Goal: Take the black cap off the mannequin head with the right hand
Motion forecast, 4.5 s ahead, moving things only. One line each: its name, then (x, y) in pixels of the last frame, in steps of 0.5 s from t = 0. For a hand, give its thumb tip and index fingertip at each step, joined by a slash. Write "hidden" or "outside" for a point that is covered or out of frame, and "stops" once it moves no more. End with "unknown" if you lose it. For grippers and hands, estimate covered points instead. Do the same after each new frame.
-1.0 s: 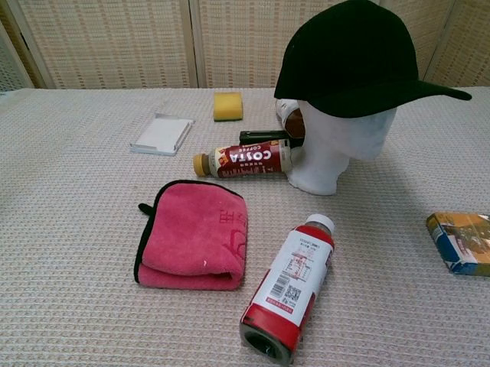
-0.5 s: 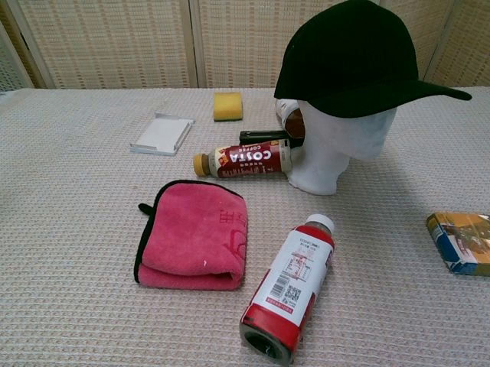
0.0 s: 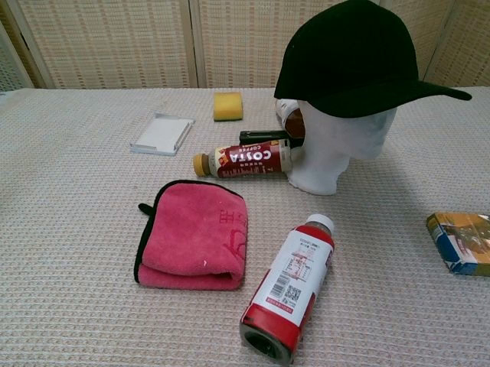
black baseball cap: (358, 63) (358, 62) (354, 51) (365, 31) (379, 8) (430, 16) (461, 83) (453, 125) (452, 140) (452, 151)
right robot hand: outside (416, 115)/(407, 67) (399, 92)/(398, 60) (403, 58)/(413, 42) outside outside outside (461, 157)/(461, 93) (479, 157)/(439, 87) outside

